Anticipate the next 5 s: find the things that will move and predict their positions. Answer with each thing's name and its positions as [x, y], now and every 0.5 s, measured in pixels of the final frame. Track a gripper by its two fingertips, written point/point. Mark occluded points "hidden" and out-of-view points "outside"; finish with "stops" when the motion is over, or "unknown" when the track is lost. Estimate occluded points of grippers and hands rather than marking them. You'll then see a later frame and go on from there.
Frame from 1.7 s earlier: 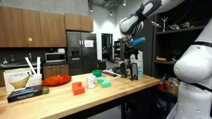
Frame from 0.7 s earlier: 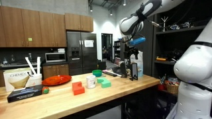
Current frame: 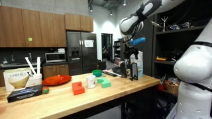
gripper: [137, 60]/[130, 64] [137, 60]/[130, 64] [136, 60]/[130, 64] [133, 60]/[126, 63] [126, 60]/[120, 63] [125, 63]/[119, 65] [128, 66]/[124, 67] [123, 87]/[120, 93] [118, 90]/[114, 99] [121, 72]/[115, 79] [118, 69]/[112, 75]

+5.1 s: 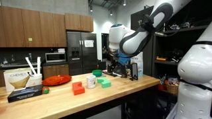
gripper: [118, 70]/[111, 76] [117, 75]/[111, 81] [119, 75]/[112, 82] [119, 75]/[112, 82] [118, 75]/[110, 81] [119, 75]/[110, 81] [118, 75]/[109, 80] [119, 75]/[109, 81] [118, 73]/[109, 78] [118, 73]/[109, 78] [125, 85]/[116, 90]

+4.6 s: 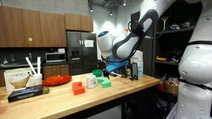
gripper: [118, 74]/[109, 79] [124, 85]/[116, 90] [123, 83]/[114, 87] [122, 69]/[112, 71] [116, 73]/[107, 75] [115, 79]/[105, 83] [115, 77]/[107, 81] [116, 77]/[107, 81] [116, 77]/[107, 81] [115, 75]/[106, 80] [109, 82]/[100, 87]

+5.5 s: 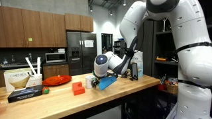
gripper: [104, 81]/[95, 86] [101, 81]/[92, 86] [100, 76]/[91, 79] [99, 62]/[89, 64] [91, 67]/[81, 69] [88, 78]/[77, 79] [84, 81]/[74, 81] [80, 76]/[70, 75] [81, 76]/[72, 76] [84, 74]/[76, 76] [81, 66]/[73, 70]

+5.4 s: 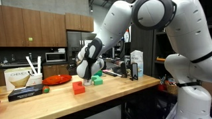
white cylindrical container: [87, 80] [88, 80] [93, 78] stops
gripper: [78, 67]/[69, 70] [84, 77]/[74, 80] [93, 76]/[84, 79] [95, 75]/[86, 78] [89, 71]/[79, 73] [83, 75]/[72, 76] [83, 79]/[72, 79] [84, 79]/[74, 80] [80, 81]/[70, 83] [78, 85]/[69, 90] [76, 84]/[68, 91]

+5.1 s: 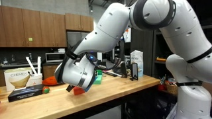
green arch block: [97, 79] [97, 79] hidden [107, 77] stops
white cylindrical container: [94, 77] hidden hidden hidden hidden hidden [102, 75] stops
red arch block: [78, 88] hidden hidden hidden [99, 79] stops
gripper: [77, 83]/[69, 91] [85, 79]/[79, 87] [93, 75]/[88, 84] [101, 74]/[96, 82] [95, 75]/[88, 82] [91, 72]/[83, 77] [91, 67]/[82, 69] [93, 65]/[83, 63] [94, 68]/[84, 65] [108, 80]/[99, 76] [109, 73]/[101, 70]

